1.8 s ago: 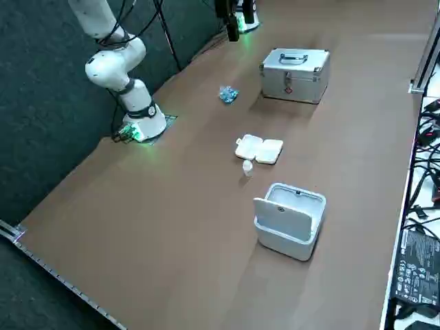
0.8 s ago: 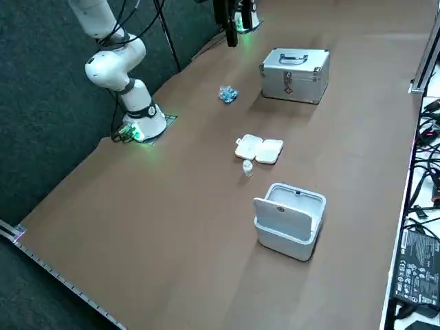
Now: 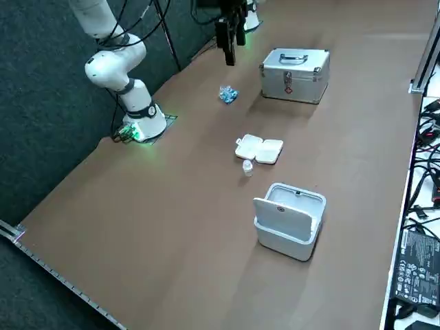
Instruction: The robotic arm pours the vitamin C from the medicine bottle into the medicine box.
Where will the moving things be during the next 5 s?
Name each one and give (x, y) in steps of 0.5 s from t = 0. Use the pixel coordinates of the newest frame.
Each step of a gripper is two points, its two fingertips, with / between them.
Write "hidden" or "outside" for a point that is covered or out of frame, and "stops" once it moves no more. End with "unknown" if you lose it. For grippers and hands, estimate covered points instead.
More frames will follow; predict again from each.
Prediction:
black two-finger gripper: (230, 65)/(241, 45) (234, 80)/(240, 58) (241, 101)/(238, 80) (248, 119)/(239, 101) (256, 135)/(242, 121) (263, 152)/(245, 135) (257, 158)/(239, 144) (256, 163)/(238, 150) (256, 168)/(238, 156) (255, 172)/(238, 160) (257, 173)/(239, 162)

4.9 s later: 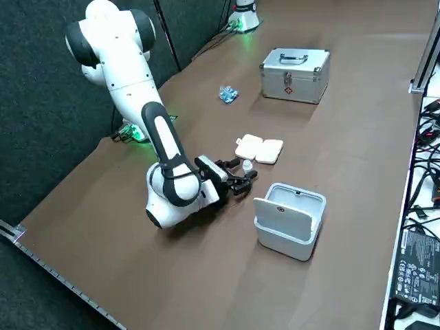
small white medicine bottle: (247, 168) (247, 168) (247, 168) (247, 168) (247, 168) (248, 168) (250, 166) (252, 165) (256, 163) (261, 161) (264, 159)
black two-finger gripper: (256, 173)/(239, 162) (257, 173)/(241, 162) (258, 172)/(242, 162) (259, 171)/(244, 162) (258, 171)/(245, 162) (258, 170)/(245, 163) (259, 169)/(247, 162) (262, 167)/(249, 160) (266, 164)/(253, 157) (270, 161)/(258, 155) (273, 159)/(260, 153)

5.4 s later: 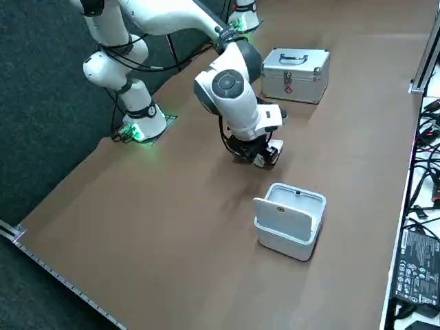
small white medicine bottle: (261, 160) (261, 155) (262, 150) (262, 146) (262, 146) (263, 145) stops
black two-finger gripper: (269, 162)/(256, 155) (270, 158)/(256, 152) (270, 154)/(256, 149) (270, 151)/(256, 147) (271, 150)/(256, 146) (271, 149)/(257, 146) (272, 149)/(258, 146) stops

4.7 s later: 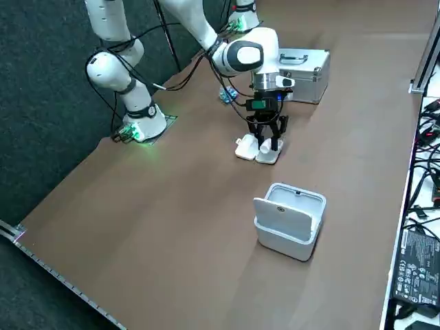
small white medicine bottle: (266, 146) (266, 143) (265, 142) (263, 145) (260, 149) (255, 154) (250, 158) (248, 161) (247, 163) (247, 165) (249, 167)
black two-finger gripper: (274, 149)/(261, 146) (274, 147)/(261, 143) (273, 146)/(260, 140) (272, 148)/(259, 142) (270, 150)/(257, 143) (265, 155)/(252, 148) (259, 160)/(246, 154) (257, 164)/(244, 157) (257, 166)/(244, 158) (257, 168)/(244, 159) (258, 170)/(246, 159)

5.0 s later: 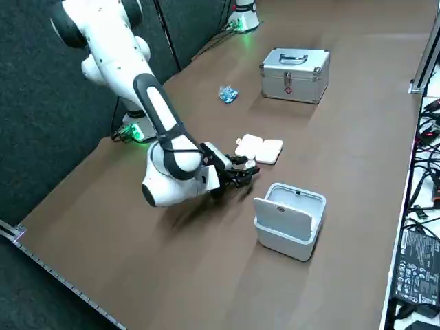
black two-finger gripper: (258, 170)/(246, 159) (253, 166)/(240, 155) (247, 163)/(233, 150) (244, 158)/(231, 144) (247, 150)/(239, 134) (249, 141)/(245, 124) (245, 129)/(246, 112) (241, 117)/(247, 100) (238, 89)/(247, 74) (236, 57)/(246, 42) (236, 41)/(246, 26)

